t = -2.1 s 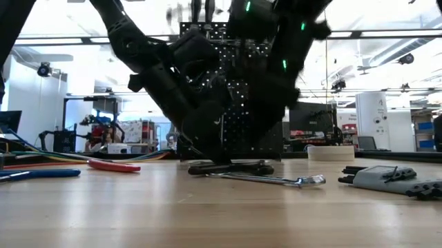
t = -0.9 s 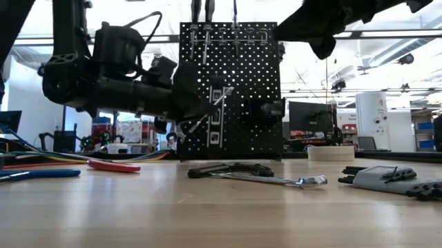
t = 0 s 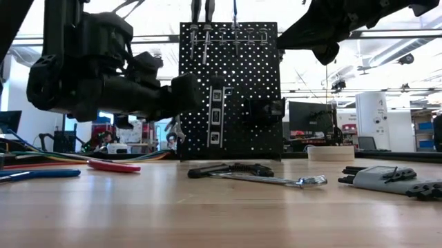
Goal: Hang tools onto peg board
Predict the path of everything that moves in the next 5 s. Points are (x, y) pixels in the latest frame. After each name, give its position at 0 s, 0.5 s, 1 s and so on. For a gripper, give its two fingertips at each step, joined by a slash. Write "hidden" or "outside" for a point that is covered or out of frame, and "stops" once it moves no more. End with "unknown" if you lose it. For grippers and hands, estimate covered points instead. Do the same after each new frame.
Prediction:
small silver wrench: (185, 110) (184, 104) (183, 99) (184, 101) (192, 109) (198, 116) stops
large silver wrench: (268, 179) (268, 179) (268, 179) (268, 179) (268, 179) (268, 179) (270, 179) (302, 181) (318, 181) (312, 178) (305, 176)
black-handled pliers: (231, 170) (231, 170) (231, 170) (231, 170) (231, 170) (231, 170) (232, 171) (253, 172) (266, 173) stops
hex key set in grey holder: (391, 181) (391, 181) (391, 181) (391, 181) (391, 181) (391, 181) (391, 181) (391, 181) (394, 181) (398, 181) (402, 181)
robot's left gripper: (181, 109)/(183, 109) (183, 100)/(185, 100) (178, 96)/(180, 96) (179, 98)/(181, 98) (183, 105)/(191, 104) (179, 98)/(191, 98) (173, 83)/(172, 77) (207, 107)/(205, 102) (236, 117)/(239, 116) (234, 123)/(237, 123) (233, 125)/(237, 124)
robot's right gripper: (277, 44)/(277, 46) (277, 46)/(277, 47) (280, 52)/(280, 53) (280, 51)/(280, 53) (280, 51)/(280, 53) (279, 63)/(279, 64) (248, 126)/(248, 134) (297, 130)/(298, 138) (347, 130)/(346, 138) (368, 177)/(362, 180) (354, 195)/(349, 193)

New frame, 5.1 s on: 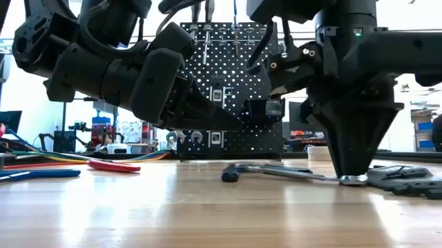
large silver wrench: (304, 175) (297, 155) (290, 136) (283, 116) (275, 147) (269, 173) (269, 179) (272, 179) (269, 175) (278, 167) (289, 145)
robot's left gripper: (233, 125)/(237, 124) (233, 125)/(236, 123) (256, 75)/(258, 70) (256, 124)/(256, 125) (256, 123)/(256, 123) (252, 127)/(252, 127) (223, 152)/(223, 152) (218, 158)/(218, 158) (210, 163)/(210, 163) (204, 160)/(204, 160) (220, 106)/(219, 106)
robot's right gripper: (347, 193)/(343, 192) (332, 172)/(332, 172) (321, 125)/(321, 125) (318, 113)/(318, 113) (313, 110)/(313, 110) (307, 105)/(307, 105) (293, 149)/(291, 150) (307, 172)/(305, 173) (314, 190)/(311, 189) (317, 160)/(317, 160) (337, 133)/(337, 133)

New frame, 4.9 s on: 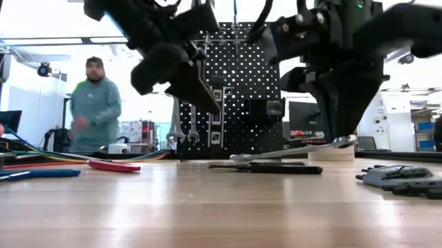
large silver wrench: (295, 151) (264, 119) (267, 149) (278, 177) (267, 169) (261, 176) (261, 171) (260, 165) (255, 153) (249, 129) (245, 99)
robot's left gripper: (215, 111)/(215, 111) (227, 101)/(222, 104) (227, 102)/(220, 105) (222, 109)/(215, 110) (227, 119)/(220, 121) (227, 123)/(220, 126) (226, 124)/(220, 126) (229, 122)/(224, 124) (236, 113)/(228, 114) (229, 118)/(220, 122) (229, 112)/(228, 112)
robot's right gripper: (340, 142)/(340, 142) (302, 87)/(302, 87) (286, 88)/(286, 88) (315, 142)/(311, 144) (340, 174)/(332, 175) (317, 152)/(311, 156) (318, 188)/(313, 187) (315, 183)/(315, 183) (308, 155)/(308, 155) (291, 115)/(291, 115) (283, 94)/(283, 94)

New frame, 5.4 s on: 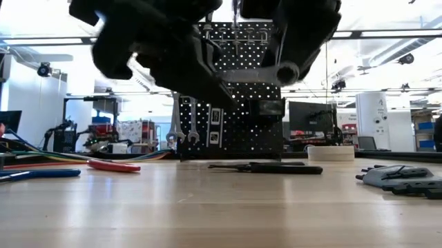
large silver wrench: (242, 76) (208, 77) (174, 78) (172, 89) (170, 99) (176, 106) (192, 114) (196, 115) (196, 115) (192, 115) (191, 115)
blue T-handle hex key: (28, 175) (28, 175) (28, 175) (28, 175) (28, 175) (28, 175) (28, 175) (28, 175) (28, 175) (28, 175) (47, 167)
red-handled tool: (113, 166) (113, 166) (113, 166) (113, 166) (113, 166) (113, 166) (113, 166) (105, 166) (64, 165) (61, 167) (59, 167)
robot's left gripper: (232, 107)/(231, 107) (218, 62)/(218, 62) (196, 77)/(196, 77) (186, 95)/(186, 95) (187, 100)/(187, 100) (185, 115)/(188, 111) (182, 122)/(189, 111) (147, 147)/(146, 136) (94, 143)/(88, 141) (47, 168)/(39, 169) (39, 181)/(38, 181)
robot's right gripper: (280, 75)/(279, 78) outside (310, 23)/(309, 27) (308, 43)/(308, 47) (309, 44)/(308, 47) (309, 44)/(308, 47) (303, 94)/(303, 97) (261, 109)/(265, 115) (257, 103)/(260, 109) (261, 106)/(263, 111) (261, 107)/(262, 110)

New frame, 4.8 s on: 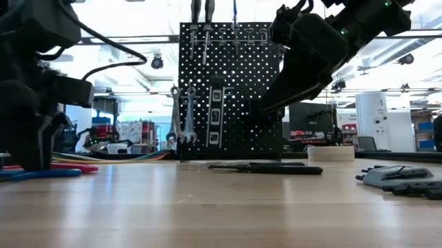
black-handled pliers: (267, 168) (267, 168) (267, 168) (268, 168) (266, 168) (260, 167) (251, 169) (247, 169) stops
blue T-handle hex key: (29, 175) (75, 155) (168, 167) (167, 175) (166, 176) (166, 176) (135, 176) (114, 176) (115, 176) (116, 176) (124, 171)
robot's left gripper: (35, 183)/(27, 185) (80, 155)/(80, 155) (158, 72)/(158, 72) (159, 120)/(159, 120) (143, 176)/(143, 176) (148, 175)/(148, 175) (156, 181)/(156, 181) (162, 175)/(162, 175) (165, 173)/(165, 173) (168, 170)/(168, 170) (172, 165)/(172, 165)
robot's right gripper: (261, 106)/(262, 110) (261, 107)/(261, 109) (248, 90)/(248, 93) (242, 101)/(249, 119) (200, 159)/(211, 170) (199, 161)/(208, 169) (178, 159)/(185, 171) (179, 164)/(183, 170) (177, 161)/(180, 166) (177, 156)/(180, 162) (189, 158)/(189, 159)

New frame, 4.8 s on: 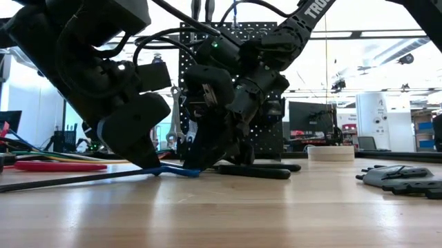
black-handled pliers: (247, 169) (247, 169) (247, 169) (247, 169) (247, 169) (247, 169) (254, 169) (263, 169) stops
blue T-handle hex key: (116, 176) (136, 164) (152, 154) (166, 141) (177, 132) (181, 127) (224, 91) (267, 37) (272, 5) (273, 4) (269, 4)
robot's left gripper: (169, 169)/(169, 169) (171, 161)/(171, 161) (174, 143)/(174, 143) (183, 129)/(183, 129) (192, 118)/(192, 118) (194, 117)/(194, 117) (187, 116)/(187, 116) (165, 97)/(165, 97) (165, 97)/(165, 97) (168, 97)/(168, 97) (214, 2)/(214, 1)
robot's right gripper: (182, 159)/(183, 161) (194, 113)/(194, 113) (216, 111)/(216, 111) (239, 97)/(240, 100) (229, 75)/(230, 106) (212, 102)/(215, 122) (236, 97)/(236, 99) (287, 20)/(287, 20) outside outside outside

